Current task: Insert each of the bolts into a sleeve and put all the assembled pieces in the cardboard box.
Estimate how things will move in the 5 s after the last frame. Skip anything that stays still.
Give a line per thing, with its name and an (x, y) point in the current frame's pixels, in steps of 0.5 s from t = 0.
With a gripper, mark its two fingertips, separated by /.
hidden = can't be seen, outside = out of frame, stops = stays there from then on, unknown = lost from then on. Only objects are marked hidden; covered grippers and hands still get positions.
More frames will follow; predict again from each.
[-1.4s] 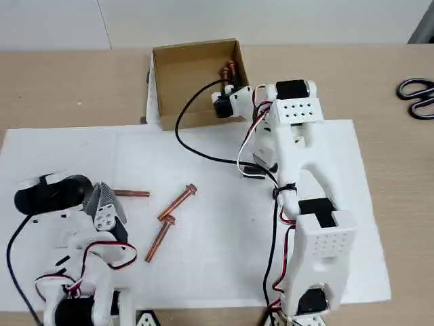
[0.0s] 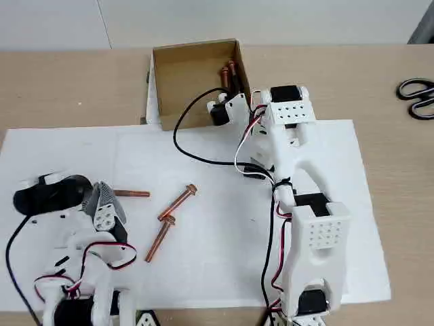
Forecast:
left gripper: (97, 183)/(102, 181) (97, 182)/(102, 181) (96, 182)/(101, 180) (96, 181)/(101, 180) (94, 178)/(100, 177) (93, 176)/(98, 174) (93, 162)/(98, 161) (107, 146)/(114, 146) (146, 161)/(153, 163) (164, 180)/(172, 184) (177, 188)/(186, 193)
right gripper: (256, 165)/(261, 179) (258, 163)/(263, 177) (260, 161)/(265, 175) (262, 160)/(267, 173) (276, 156)/(283, 168) (290, 153)/(298, 164) (308, 153)/(317, 164) (325, 167)/(335, 176) (330, 188)/(341, 196) (339, 203)/(351, 209) (341, 209)/(354, 214)

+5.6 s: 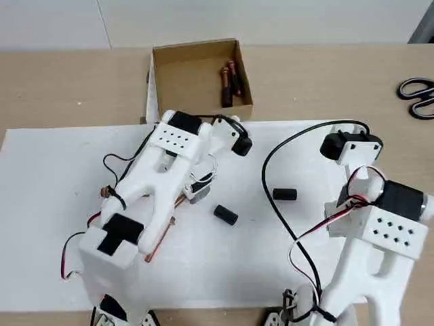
copper bolt: (178, 202) (178, 202) (178, 202) (178, 202) (178, 202) (186, 173) (172, 149) (123, 128) (129, 153) (141, 170) (166, 177)
left gripper: (179, 192)/(193, 202) (177, 186)/(193, 197) (174, 186)/(190, 197) (172, 192)/(186, 205) (176, 196)/(185, 204) (184, 167)/(193, 173) (171, 137)/(180, 140) (119, 128)/(132, 130) (120, 147)/(133, 146) (130, 162)/(144, 159) (154, 168)/(170, 166)
right gripper: (341, 210)/(354, 215) (341, 210)/(354, 215) (341, 210)/(354, 215) (341, 210)/(354, 215) (341, 210)/(354, 215) (340, 210)/(353, 215) (341, 211)/(355, 209) (343, 198)/(359, 195) (308, 196)/(323, 192) (273, 199)/(287, 192) (239, 208)/(252, 200)

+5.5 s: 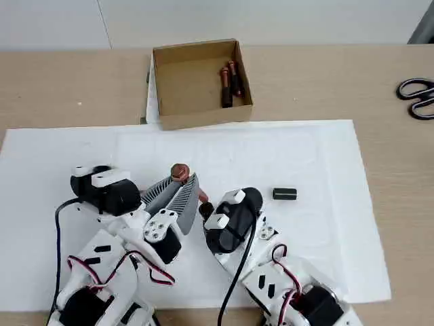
copper bolt: (190, 184) (193, 186) (195, 187) (193, 186) (193, 187) (199, 192) (201, 203) (208, 207) (210, 207) (210, 207) (239, 183)
black sleeve: (207, 211) (211, 207) (215, 203) (213, 204) (211, 206) (211, 206) hidden hidden (212, 211) (212, 211) hidden
left gripper: (178, 175)/(195, 173) (181, 176)/(198, 175) (184, 177)/(200, 176) (181, 176)/(198, 175) (181, 178)/(198, 176) (188, 184)/(204, 183) (191, 194)/(208, 195) (197, 200)/(215, 205) (197, 198)/(217, 208) (174, 181)/(199, 188) (123, 172)/(133, 173)
right gripper: (205, 217)/(217, 207) (208, 213)/(220, 203) (211, 209)/(223, 198) (209, 212)/(221, 201) (207, 214)/(219, 203) (207, 214)/(220, 203) (206, 218)/(219, 207) (208, 218)/(220, 207) (208, 218)/(220, 207) (208, 218)/(220, 207) (237, 196)/(250, 187)

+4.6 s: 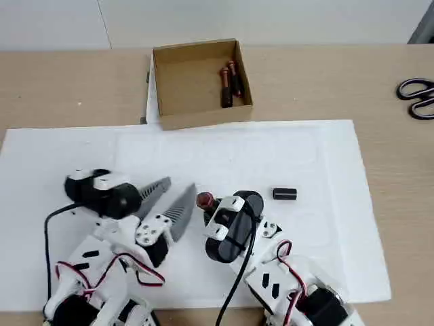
copper bolt: (210, 207) (247, 177) hidden hidden (212, 72) (212, 78) stops
black sleeve: (212, 211) hidden (235, 127) (216, 58) (211, 65) hidden (214, 86) stops
left gripper: (169, 177)/(195, 183) (112, 171)/(118, 170) (103, 178)/(109, 177) (104, 179)/(110, 177) (108, 185)/(114, 185) (108, 185)/(114, 185) (108, 185)/(114, 184) (107, 185)/(113, 183) (107, 185)/(113, 183) (104, 182)/(109, 181) (104, 182)/(109, 181)
right gripper: (208, 218)/(220, 207) (244, 190)/(257, 181) (229, 131)/(242, 124) (210, 62)/(224, 58) (205, 69)/(219, 65) (210, 77)/(228, 71) (226, 86)/(242, 82) (243, 107)/(258, 102) (227, 158)/(240, 149) (212, 205)/(227, 192) (212, 222)/(228, 207)

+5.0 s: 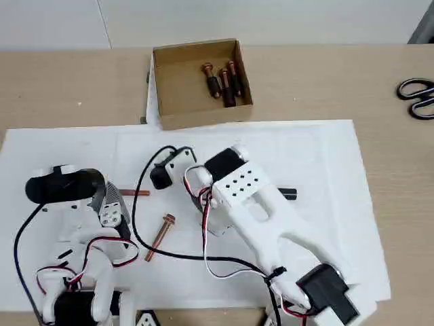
left gripper: (104, 182)/(109, 181) (104, 182)/(109, 181) (104, 182)/(109, 181) (104, 182)/(109, 181) (104, 182)/(109, 181) (104, 184)/(110, 183) (106, 188)/(113, 188) (114, 188)/(122, 189) (134, 200)/(143, 203) (141, 218)/(150, 225) (149, 226)/(162, 235)
right gripper: (212, 222)/(228, 207) (216, 223)/(230, 208) (219, 223)/(231, 208) (220, 222)/(230, 209) (225, 214)/(233, 202) (250, 184)/(260, 175) (312, 197)/(324, 193) (337, 225)/(350, 224) (339, 233)/(352, 232) stops

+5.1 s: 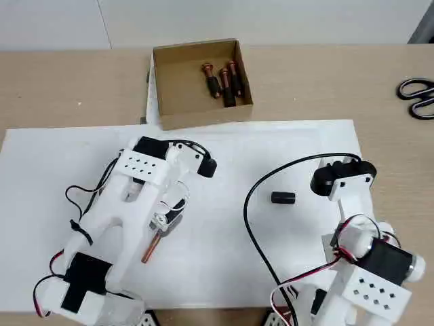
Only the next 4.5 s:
copper bolt: (157, 239) (157, 239) (157, 239) (157, 239) (156, 238) (154, 236) (155, 217) (154, 190) (143, 169) (120, 129)
left gripper: (151, 228)/(164, 236) (151, 227)/(165, 237) (149, 228)/(164, 238) (149, 230)/(163, 239) (153, 232)/(164, 239) (154, 231)/(163, 237) (154, 211)/(163, 217) (152, 181)/(161, 186) (140, 161)/(150, 164) (115, 126)/(127, 127)
right gripper: (338, 234)/(351, 233) (338, 234)/(351, 233) (338, 234)/(351, 233) (338, 234)/(351, 233) (338, 234)/(351, 233) (338, 234)/(351, 233) (339, 226)/(352, 224) (344, 208)/(357, 203) (341, 185)/(355, 179) (328, 150)/(342, 142)

